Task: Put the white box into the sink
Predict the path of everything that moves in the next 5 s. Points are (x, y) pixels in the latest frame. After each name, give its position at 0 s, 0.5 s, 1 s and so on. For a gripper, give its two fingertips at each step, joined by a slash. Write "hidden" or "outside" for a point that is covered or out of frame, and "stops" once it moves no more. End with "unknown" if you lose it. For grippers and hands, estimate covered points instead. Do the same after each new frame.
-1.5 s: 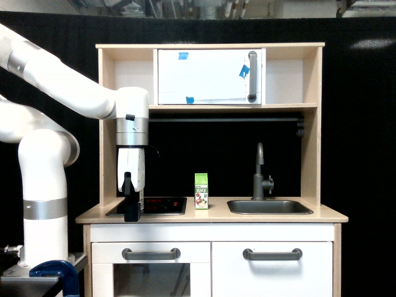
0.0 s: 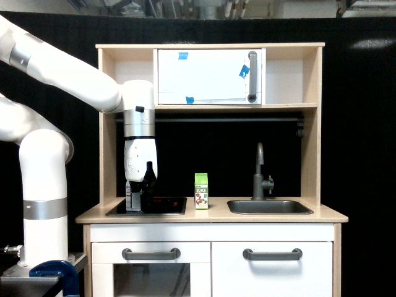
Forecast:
gripper: (136, 203)/(150, 207) (138, 197)/(162, 199) (132, 195)/(163, 200) (128, 193)/(162, 197) (122, 190)/(157, 191) (121, 186)/(156, 186) (122, 185)/(155, 184) (120, 183)/(154, 181) (115, 175)/(148, 173) (115, 178)/(147, 177) (116, 181)/(147, 179)

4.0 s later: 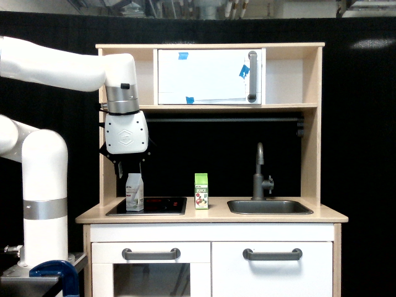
white milk carton: (135, 192) (135, 192) (135, 192) (135, 192) (135, 192) (143, 189) (173, 179) (210, 184) (240, 184) (257, 184) (257, 213)
gripper: (115, 175)/(148, 173) (115, 178)/(147, 177) (116, 181)/(147, 179) (118, 184)/(149, 183) (133, 188)/(138, 188) (146, 183)/(146, 183) (175, 176)/(175, 176) (212, 177)/(212, 177) (241, 178)/(241, 178) (257, 180)/(257, 180) (244, 175)/(270, 174)

